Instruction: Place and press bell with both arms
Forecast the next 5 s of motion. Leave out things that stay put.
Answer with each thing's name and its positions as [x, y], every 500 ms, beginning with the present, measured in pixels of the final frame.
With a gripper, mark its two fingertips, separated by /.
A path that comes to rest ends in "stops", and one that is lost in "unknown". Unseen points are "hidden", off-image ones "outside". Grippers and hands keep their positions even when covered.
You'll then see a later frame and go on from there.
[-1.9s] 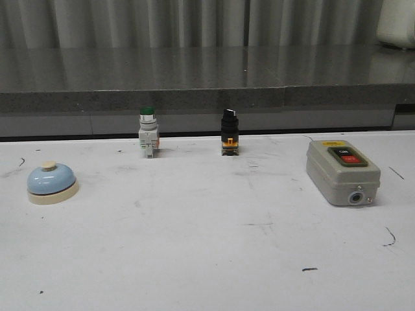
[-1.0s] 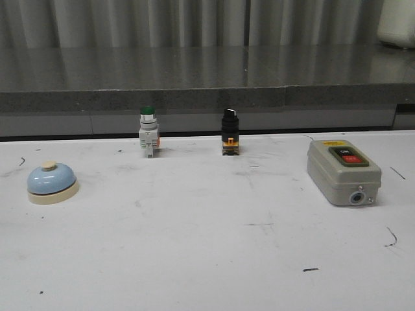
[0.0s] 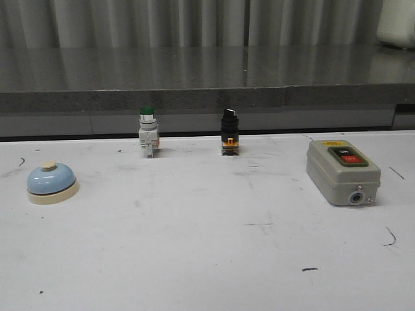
blue bell with cream base: [53, 184] [53, 184] [53, 184] [53, 184] [53, 184] [53, 183] [74, 180] [172, 182] [189, 192] stops
robot's left gripper: outside outside outside outside/[7, 122] [19, 158]/[58, 164] [33, 189]/[68, 194] [61, 179]/[92, 185] [174, 175]/[204, 187] [180, 193]/[212, 208] [175, 144]/[212, 155] [17, 29]/[61, 29]

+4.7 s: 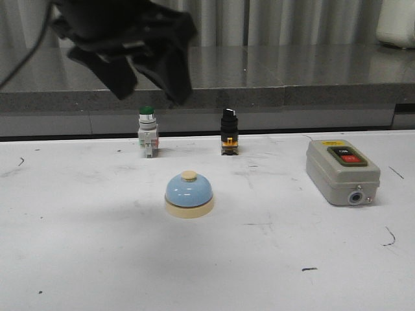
robot's left gripper: [126, 86]/[166, 92] outside outside outside outside outside outside outside outside outside outside
robot's right gripper: outside outside outside outside [239, 33]/[239, 33] [186, 111]/[186, 111] [180, 168]/[180, 168] [232, 19]/[232, 19] outside outside outside

